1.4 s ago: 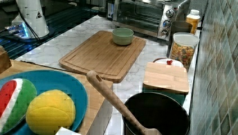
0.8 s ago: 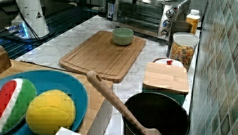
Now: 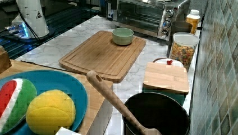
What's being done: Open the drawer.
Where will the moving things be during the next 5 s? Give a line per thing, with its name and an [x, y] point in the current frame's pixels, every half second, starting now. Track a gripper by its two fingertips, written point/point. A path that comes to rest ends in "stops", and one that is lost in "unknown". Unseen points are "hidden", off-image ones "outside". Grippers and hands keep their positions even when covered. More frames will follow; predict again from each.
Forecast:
wooden drawer with black handle: [45, 100] [45, 100] [45, 100] [45, 100] [45, 100] [45, 100] [45, 100] [45, 100] [47, 97] [52, 91] [65, 75]
black robot gripper: [102, 16]/[113, 11] [89, 29]/[101, 24] [81, 40]/[92, 34] [73, 50]/[86, 43] [63, 61]/[78, 53] [55, 70]/[73, 62] [58, 75]/[74, 67] [61, 80]/[75, 72] [63, 78]/[78, 71] [67, 72]/[82, 66] [79, 58]/[92, 54]

